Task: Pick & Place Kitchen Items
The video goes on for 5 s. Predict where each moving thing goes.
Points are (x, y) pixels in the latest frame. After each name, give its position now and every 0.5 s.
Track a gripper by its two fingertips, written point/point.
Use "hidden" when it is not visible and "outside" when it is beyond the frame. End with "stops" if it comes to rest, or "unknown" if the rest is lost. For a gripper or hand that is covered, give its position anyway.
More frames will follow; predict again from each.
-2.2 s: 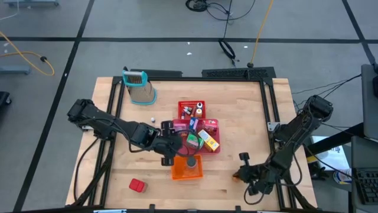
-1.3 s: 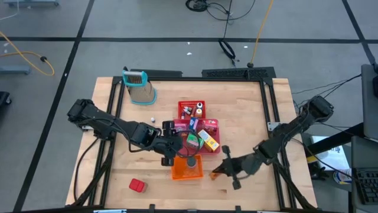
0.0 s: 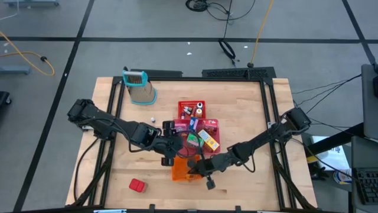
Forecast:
robot's left gripper: (181, 138)/(180, 148) (183, 138)/(183, 149) (184, 139)/(183, 149) (184, 139)/(184, 149) (184, 139)/(184, 149) (185, 139)/(185, 149) (194, 140)/(195, 151) (195, 139)/(196, 149) (163, 156)/(164, 166) (141, 173)/(141, 184) (138, 178)/(138, 189)
robot's right gripper: (188, 174)/(188, 174) (189, 171)/(189, 171) (190, 169)/(190, 169) (191, 167)/(191, 167) (192, 170)/(192, 170) (191, 171)/(190, 167) (202, 176)/(200, 172) (205, 178)/(203, 174) stops

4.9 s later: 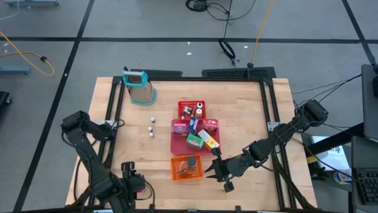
jar with red lid: (138, 186) hidden hidden hidden hidden hidden (140, 177) (140, 178) (139, 184) stops
robot's left gripper: (138, 178)/(138, 189) (138, 179)/(139, 189) (138, 178)/(139, 190) (139, 179)/(138, 191) (138, 179)/(138, 191) (137, 178)/(137, 189) (137, 173)/(138, 184) (138, 177)/(138, 181) (137, 177)/(137, 177) (136, 180)/(136, 180) (137, 181)/(141, 187)

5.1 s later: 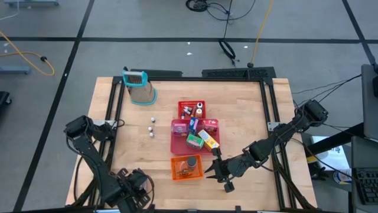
robot's left gripper: (137, 182)/(143, 189) (137, 182)/(147, 194) (134, 186)/(147, 193) (134, 188)/(146, 192) (143, 190)/(154, 194) (155, 198)/(162, 208) (142, 190)/(154, 195) (131, 188)/(147, 187) (128, 188)/(145, 186) (132, 185)/(148, 183) (134, 184)/(149, 183)

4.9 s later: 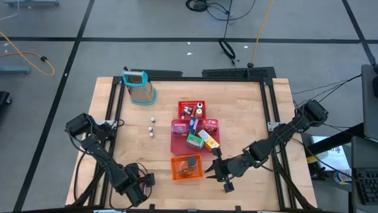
jar with red lid: (141, 183) (138, 183) (145, 175) (151, 168) (158, 160) (165, 155) (174, 154) (179, 155) (181, 157) (183, 156) (183, 154)
robot's left gripper: (135, 185)/(150, 182) (137, 176)/(150, 177) (144, 169)/(153, 172) (153, 161)/(160, 169) (158, 154)/(165, 162) (165, 150)/(172, 159) (177, 147)/(184, 157) (182, 150)/(188, 161) (183, 151)/(190, 163) (184, 149)/(191, 160) (184, 147)/(192, 158)

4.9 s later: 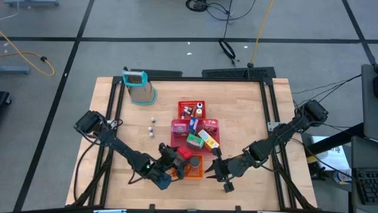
jar with red lid: (183, 154) (184, 154) (184, 154) (184, 156) (182, 161) stops
robot's left gripper: (183, 147)/(191, 158) (184, 148)/(192, 158) (184, 147)/(193, 158) (183, 146)/(193, 158) (180, 145)/(189, 159) (154, 133)/(166, 143) (148, 135)/(160, 144) (145, 135)/(158, 142) (145, 135)/(158, 141) (146, 135)/(159, 141) (146, 132)/(159, 137)

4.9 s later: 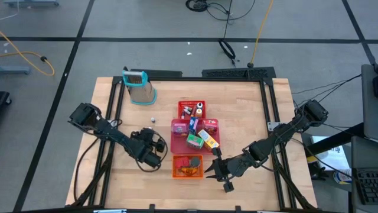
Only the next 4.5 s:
robot's left gripper: (146, 133)/(159, 138) (148, 133)/(156, 136) (151, 135)/(153, 135) (153, 138)/(154, 138) (156, 132)/(157, 133) (166, 115)/(168, 116) (182, 107)/(183, 109) (190, 106)/(191, 107) (194, 107)/(194, 108) (191, 101)/(192, 103)

